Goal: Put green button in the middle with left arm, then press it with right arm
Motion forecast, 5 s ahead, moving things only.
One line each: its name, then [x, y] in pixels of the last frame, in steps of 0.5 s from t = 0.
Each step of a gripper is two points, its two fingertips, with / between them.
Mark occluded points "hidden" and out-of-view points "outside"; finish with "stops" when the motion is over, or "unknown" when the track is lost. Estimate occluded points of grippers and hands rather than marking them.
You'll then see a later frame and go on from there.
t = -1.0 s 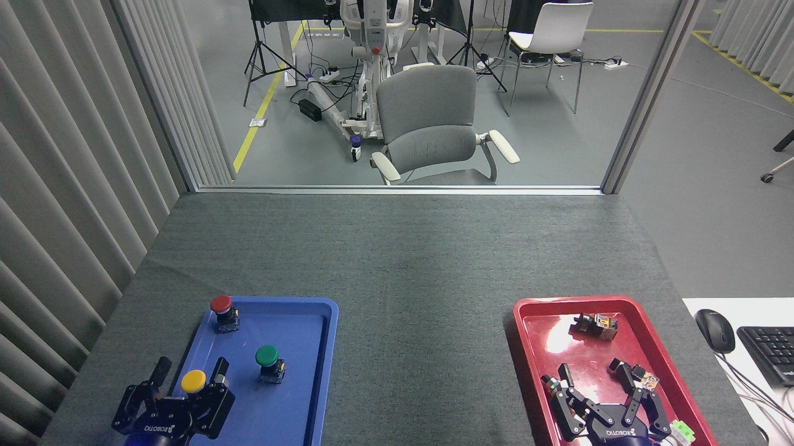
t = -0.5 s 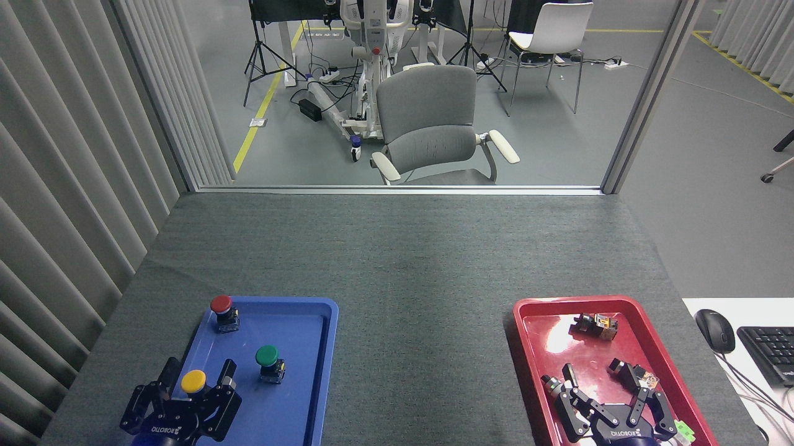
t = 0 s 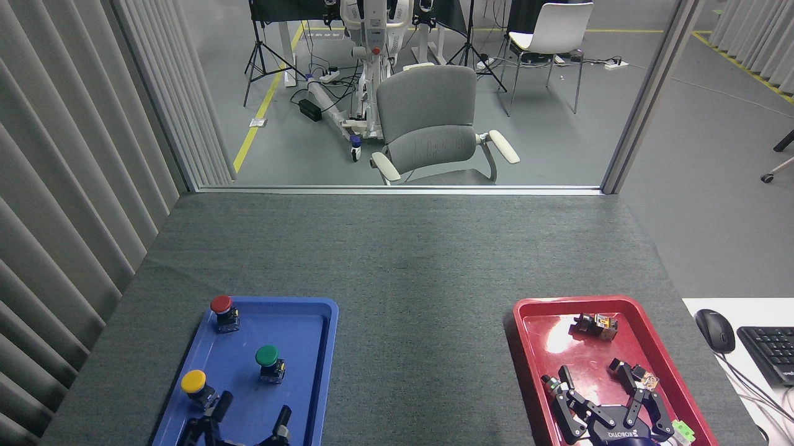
green push button: [269, 363] [269, 363] [269, 363] [269, 363] [267, 362] [279, 358] [367, 356] [413, 351] [409, 365] [402, 369] [404, 371]
robot's left gripper: [228, 387]/[281, 400] [274, 376]/[322, 382] [265, 364]/[311, 367] [250, 361]/[296, 361] [258, 351]/[280, 351] [271, 341]/[281, 342] [382, 345]/[385, 348] [421, 342]/[424, 344] [417, 355]/[420, 358] [384, 349]/[425, 370] [373, 345]/[416, 365]
robot's right gripper: [619, 365]/[564, 367] [617, 372]/[563, 373] [613, 375]/[559, 375] [612, 378]/[558, 378] [611, 378]/[558, 378] [612, 378]/[558, 378] [614, 377]/[560, 378] [614, 377]/[560, 378] [614, 386]/[561, 386] [611, 382]/[559, 383] [593, 370]/[541, 373]

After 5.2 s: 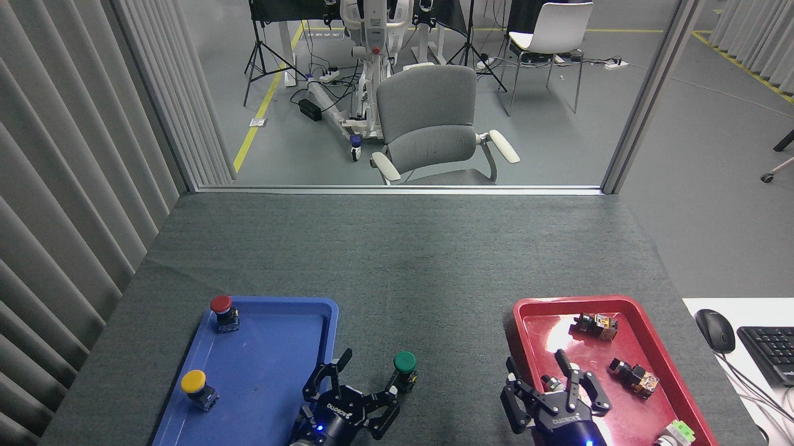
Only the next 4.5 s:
robot's left gripper: [351, 347]/[395, 366] [231, 346]/[282, 356] [179, 359]/[232, 361] [168, 356]/[221, 357] [167, 356]/[221, 357] [164, 356]/[218, 356] stops
robot's right gripper: [546, 348]/[515, 353] [466, 339]/[464, 340] [415, 346]/[414, 347] [402, 352]/[400, 353] [414, 353]/[395, 363] [446, 319]/[399, 336] [546, 346]/[496, 350] [585, 355]/[534, 356] [589, 361]/[537, 364] [600, 358]/[546, 359]

